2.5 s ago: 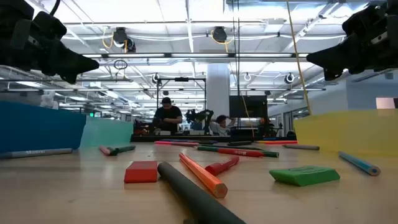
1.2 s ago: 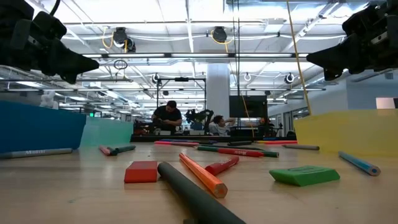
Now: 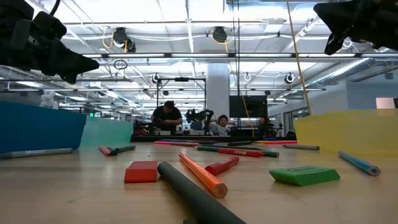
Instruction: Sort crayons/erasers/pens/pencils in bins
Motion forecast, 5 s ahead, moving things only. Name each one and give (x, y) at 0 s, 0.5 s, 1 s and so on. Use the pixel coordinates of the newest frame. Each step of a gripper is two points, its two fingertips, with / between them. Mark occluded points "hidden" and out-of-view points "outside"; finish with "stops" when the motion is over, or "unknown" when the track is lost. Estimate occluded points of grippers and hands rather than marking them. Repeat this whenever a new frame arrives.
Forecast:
black pen: (239, 143) (239, 143) (239, 143) (239, 143) (239, 143) (239, 143) (243, 143) (241, 137) (240, 131) (238, 126) (298, 83)
robot's right gripper: (310, 17)/(310, 17) (270, 33)/(269, 36) (209, 62)/(211, 68) (230, 130)/(228, 131) (244, 144)/(238, 139) (246, 146)/(240, 142) (247, 147)/(244, 146) (246, 148)/(244, 148) (243, 148)/(243, 148) (238, 124)/(237, 124) (286, 73)/(286, 74)

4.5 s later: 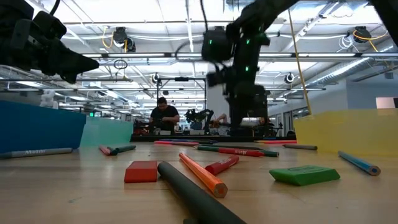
black pen: (238, 126) (298, 83) hidden hidden hidden hidden hidden hidden hidden hidden hidden
blue pen: (185, 141) (185, 141) (185, 141) (185, 141) (185, 141) (185, 141) (185, 141) (185, 141) (184, 141) (182, 134) (224, 120)
robot's right gripper: (238, 124)/(237, 124) (286, 73)/(286, 74) (352, 121)/(354, 121) (330, 117)/(336, 117) (246, 107)/(250, 107) (209, 133)/(215, 131) (204, 131)/(212, 131) (204, 147)/(212, 146) (207, 148)/(210, 147) (206, 142)/(207, 141) (213, 112)/(214, 112)

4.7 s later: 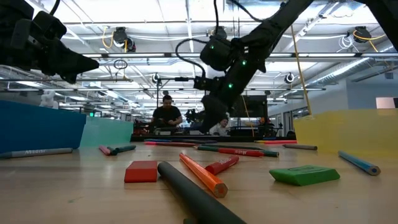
blue pen: (182, 130) (252, 113) (322, 97) hidden hidden hidden hidden hidden hidden hidden hidden
black pen: (185, 141) (185, 141) (185, 141) (185, 141) (185, 141) (185, 141) (185, 141) (185, 141) (185, 141) (185, 141) (195, 141)
robot's right gripper: (202, 131)/(203, 131) (256, 96)/(257, 96) (351, 60)/(352, 60) (388, 111)/(391, 109) (369, 102)/(374, 99) (277, 84)/(282, 86) (209, 112)/(215, 112) (199, 134)/(207, 133) (198, 141)/(205, 142) (197, 146)/(200, 146) (208, 142)/(209, 142)

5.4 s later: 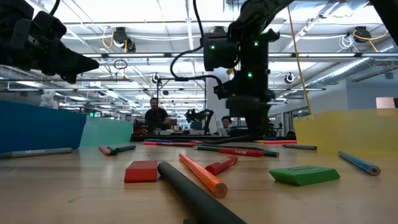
black pen: (235, 139) (238, 142) (241, 145) (241, 145) (255, 120) (302, 86) (341, 93) hidden hidden hidden hidden
robot's right gripper: (259, 136)/(260, 135) (243, 140)/(246, 137) (237, 148)/(240, 146) (250, 158)/(251, 157) (242, 119)/(243, 120) (307, 76)/(309, 76) (352, 125)/(353, 124) (339, 121)/(345, 121) (289, 112)/(291, 114) (333, 104)/(329, 104) (239, 84)/(241, 85)

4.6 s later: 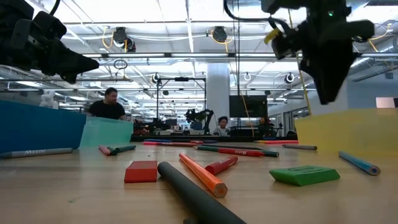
black pen: (210, 140) (210, 140) (210, 140) (210, 140) (210, 140) (211, 140) (217, 140) (232, 143) (248, 145) (249, 145) (259, 126)
robot's right gripper: (327, 100)/(323, 101) (234, 84)/(236, 85) (205, 108)/(209, 107) (200, 135)/(203, 135) (208, 143)/(210, 143) (215, 142)/(216, 142) (226, 143)/(226, 143) (248, 123)/(248, 122) (280, 145)/(279, 144) (252, 142)/(251, 141) (248, 148)/(247, 147)

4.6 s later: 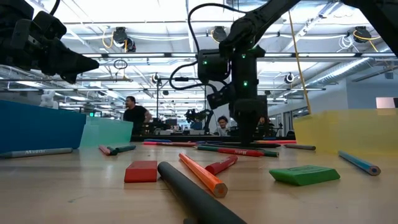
black pen: (249, 145) (263, 119) (277, 92) (292, 66) hidden hidden hidden hidden hidden hidden hidden
black pen: (234, 147) (234, 147) (234, 147) (234, 147) (234, 147) (234, 147) (234, 147) (234, 147) (237, 147) (240, 147) (242, 132)
robot's right gripper: (249, 146)/(248, 144) (250, 150)/(250, 150) (251, 109)/(251, 109) (288, 67)/(289, 67) (354, 111)/(355, 111) (336, 107)/(341, 107) (268, 74)/(270, 78) (225, 107)/(229, 108) (227, 145)/(232, 142) (240, 156)/(244, 153) (242, 148)/(243, 148)

